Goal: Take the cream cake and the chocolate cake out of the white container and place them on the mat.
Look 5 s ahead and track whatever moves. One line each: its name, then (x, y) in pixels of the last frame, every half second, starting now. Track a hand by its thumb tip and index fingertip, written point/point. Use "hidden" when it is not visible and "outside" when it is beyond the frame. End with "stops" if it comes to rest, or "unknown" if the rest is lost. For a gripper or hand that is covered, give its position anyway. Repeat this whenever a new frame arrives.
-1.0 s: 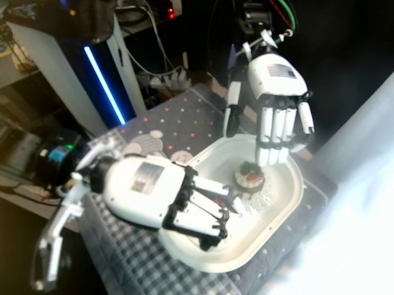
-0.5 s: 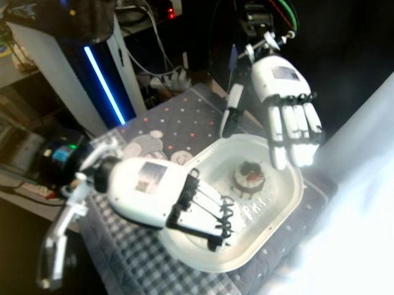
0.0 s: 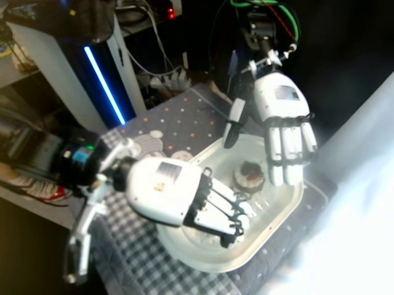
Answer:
cream cake with fruit topping: (249, 179) (249, 179) (249, 179) (248, 179) (247, 171) (243, 154) (232, 125) (213, 112) (200, 114) (192, 120) (189, 122)
brown chocolate cake: hidden hidden hidden hidden hidden (196, 179) (173, 165) (146, 163) (138, 159) (140, 150) (140, 150)
left robot hand: (199, 192)/(253, 216) (202, 194)/(254, 215) (201, 198)/(246, 215) (201, 199)/(235, 213) (196, 194)/(224, 203) (183, 178)/(213, 182) (155, 158)/(184, 159) (131, 156)/(155, 160) (121, 150)/(147, 159) (118, 139)/(150, 151) (112, 134)/(146, 151)
right robot hand: (227, 146)/(277, 184) (228, 153)/(268, 194) (230, 160)/(265, 200) (235, 165)/(263, 190) (236, 161)/(260, 177) (232, 145)/(255, 158) (222, 116)/(241, 128) (205, 102)/(220, 116) (194, 103)/(208, 118) (186, 108)/(204, 125) (184, 98)/(212, 124)

